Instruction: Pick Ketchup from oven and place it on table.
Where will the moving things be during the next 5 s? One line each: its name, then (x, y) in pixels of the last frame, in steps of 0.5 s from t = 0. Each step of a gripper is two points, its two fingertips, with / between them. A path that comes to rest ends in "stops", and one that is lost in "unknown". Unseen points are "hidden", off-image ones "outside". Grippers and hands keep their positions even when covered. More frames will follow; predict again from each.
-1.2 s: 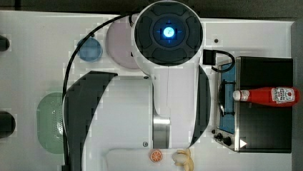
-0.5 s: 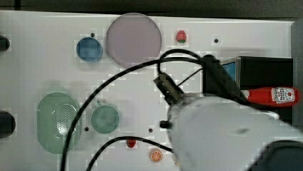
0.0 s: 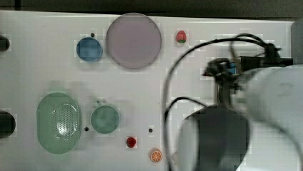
red ketchup bottle: hidden (268, 96) (268, 96) (268, 96) (268, 96) (270, 97) (246, 79) (221, 62) hidden hidden hidden
gripper: (228, 106)/(213, 74) (278, 110)/(275, 80) (287, 112)/(285, 85) (270, 107)/(269, 84) (273, 107)/(274, 84) (278, 107)/(279, 90) (267, 103)/(266, 85) (248, 68)/(243, 46) (179, 68)/(167, 50) (159, 79)/(146, 66) (158, 97)/(148, 85)

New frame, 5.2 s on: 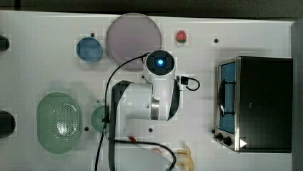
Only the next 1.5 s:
gripper: (163, 97)/(153, 85) (167, 109)/(155, 95) (165, 104)/(152, 87) (170, 81)/(147, 53)

